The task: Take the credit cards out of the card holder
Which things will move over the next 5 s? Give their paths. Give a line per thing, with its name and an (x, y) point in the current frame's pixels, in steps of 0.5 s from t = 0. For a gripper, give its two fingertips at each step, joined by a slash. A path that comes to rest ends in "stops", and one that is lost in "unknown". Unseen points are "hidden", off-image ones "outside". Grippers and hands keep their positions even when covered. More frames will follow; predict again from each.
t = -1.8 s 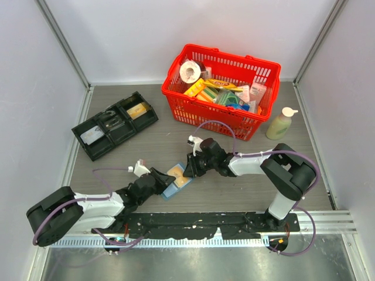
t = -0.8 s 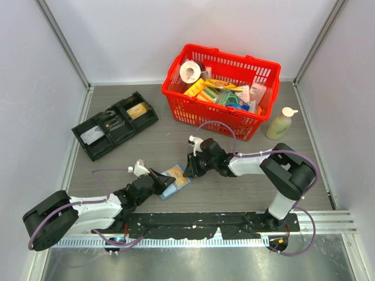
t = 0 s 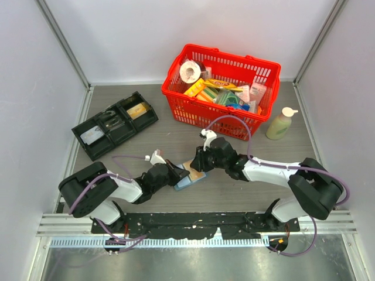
blue card holder: (187, 175) (186, 176) (185, 176) (184, 177) (183, 177) (182, 178) stops
gold credit card: (193, 170) (191, 171) (188, 172) (187, 173) (186, 173) (185, 174) (184, 174) (183, 175) (182, 176) (179, 178) (175, 180)
robot's left gripper: (188, 171)/(188, 171) (186, 173)/(187, 173) (180, 176)/(180, 175) (180, 177)/(180, 177) (180, 177)/(180, 177) (178, 179)/(178, 179) (175, 181)/(178, 178) (178, 180)/(180, 179) (180, 179)/(180, 178) (175, 183)/(175, 183) (169, 183)/(169, 183)
robot's right gripper: (191, 165)/(195, 164) (194, 167)/(196, 167) (192, 167)/(193, 167) (191, 170)/(193, 170) (190, 173)/(191, 173) (192, 173)/(192, 173) (192, 173)/(192, 173) (192, 173)/(192, 173) (192, 173)/(192, 173) (193, 172)/(193, 172) (196, 170)/(198, 170)

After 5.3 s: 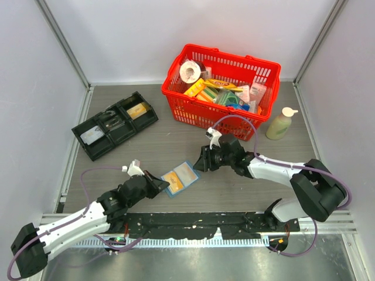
gold credit card: (173, 181) (173, 182) (173, 183) (173, 181) (174, 180) (174, 180) (175, 181) (177, 180) (182, 177) (190, 168) (196, 149)
robot's left gripper: (168, 183)/(168, 183) (167, 184)/(170, 181) (166, 183)/(169, 181) (167, 184)/(168, 183) (167, 183)/(170, 181) (164, 176)/(171, 168) (167, 181)/(169, 180) (169, 182)/(170, 181) (172, 181)/(173, 180) (168, 177)/(174, 173) (181, 159)/(189, 156)
robot's right gripper: (194, 168)/(199, 166) (189, 171)/(194, 168) (174, 183)/(179, 181) (176, 182)/(180, 180) (179, 180)/(179, 180) (180, 170)/(180, 170) (177, 177)/(182, 176) (174, 179)/(179, 177) (178, 178)/(179, 178) (188, 167)/(189, 167) (195, 147)/(195, 147)

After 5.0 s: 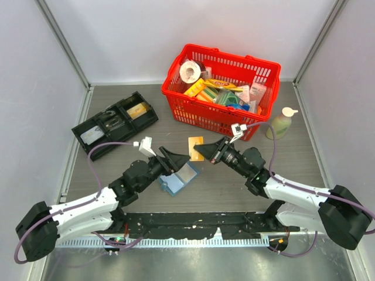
gold credit card: (196, 149) (195, 149) (194, 149) (193, 151) (192, 157) (193, 157) (193, 150) (191, 147) (178, 136) (136, 111) (135, 110)
robot's left gripper: (181, 159)/(189, 156) (197, 152)/(199, 152) (193, 150)/(194, 150) (187, 161)/(187, 161) (189, 168)/(189, 169) (178, 151)/(189, 168) (178, 141)/(186, 147) (186, 146)/(187, 148) (174, 135)/(174, 135) (133, 113)/(133, 113) (133, 102)/(133, 101)
robot's right gripper: (195, 146)/(195, 146) (198, 145)/(198, 145) (203, 147)/(207, 145) (204, 152)/(211, 137) (199, 166)/(199, 162) (199, 157)/(199, 157) (197, 152)/(197, 152) (197, 150)/(197, 150) (198, 149)/(201, 144) (207, 150)/(216, 144) (208, 150)/(219, 144)

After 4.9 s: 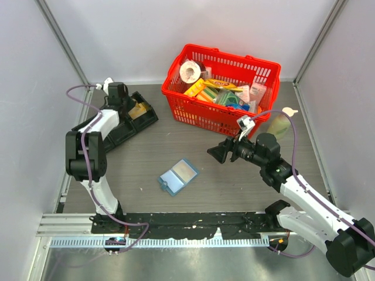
robot's left gripper: (133, 103)/(133, 102) (132, 103)/(137, 98) (128, 102)/(139, 94) (166, 146)/(179, 143) (167, 174)/(172, 173) (166, 181)/(168, 180) (169, 180)/(170, 179) (170, 179)/(171, 179) (171, 179)/(173, 178) (166, 182)/(169, 181) (170, 181)/(173, 180)
robot's right gripper: (208, 150)/(219, 144) (208, 152)/(219, 146) (208, 153)/(219, 147) (196, 166)/(207, 159) (187, 175)/(197, 169) (186, 176)/(193, 172) (188, 176)/(195, 172) (190, 177)/(192, 175) (184, 178)/(186, 176) (185, 177)/(194, 171) (183, 180)/(191, 175)

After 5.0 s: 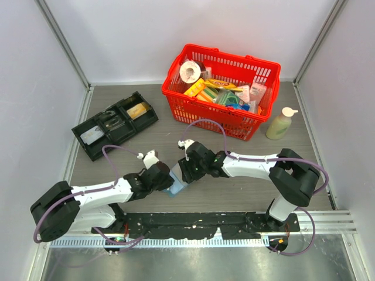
robot's left gripper: (171, 181)/(173, 180) (171, 182)/(173, 181) (160, 181)/(166, 178) (154, 177)/(160, 173) (170, 175)/(176, 171) (174, 178)/(179, 174) (176, 179)/(180, 175) (177, 177)/(178, 176) (179, 177)/(180, 177) (180, 175)/(180, 175) (173, 181)/(173, 180)
robot's right gripper: (183, 180)/(191, 175) (181, 180)/(188, 176) (172, 185)/(178, 180) (170, 190)/(177, 183) (188, 172)/(193, 169) (189, 174)/(192, 172) (188, 176)/(189, 175) (187, 176)/(189, 175) (188, 174)/(190, 173) (188, 171)/(189, 171) (187, 171)/(188, 171)

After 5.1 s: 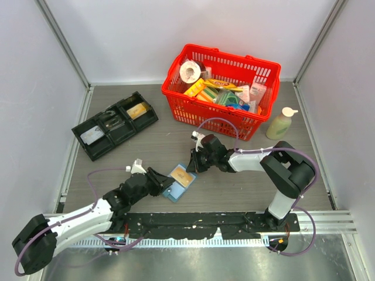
gold credit card: (182, 176) (182, 177) (182, 177) (182, 177) (179, 179) (177, 182) (176, 183) (176, 183) (175, 183) (174, 179) (173, 175)
robot's left gripper: (171, 182)/(173, 179) (175, 181)/(178, 178) (177, 181)/(179, 178) (178, 180)/(178, 180) (175, 182)/(175, 182) (171, 186)/(171, 186) (171, 186)/(171, 186) (169, 187)/(171, 184) (173, 184)/(173, 184) (166, 185)/(166, 185) (177, 173)/(177, 173)
robot's right gripper: (187, 171)/(188, 171) (187, 171)/(188, 171) (187, 171)/(188, 171) (187, 171)/(188, 171) (188, 171)/(188, 171) (193, 172)/(194, 172) (182, 179)/(184, 178) (182, 182)/(184, 181) (182, 181)/(184, 181) (185, 179)/(187, 179) (185, 167)/(192, 159)

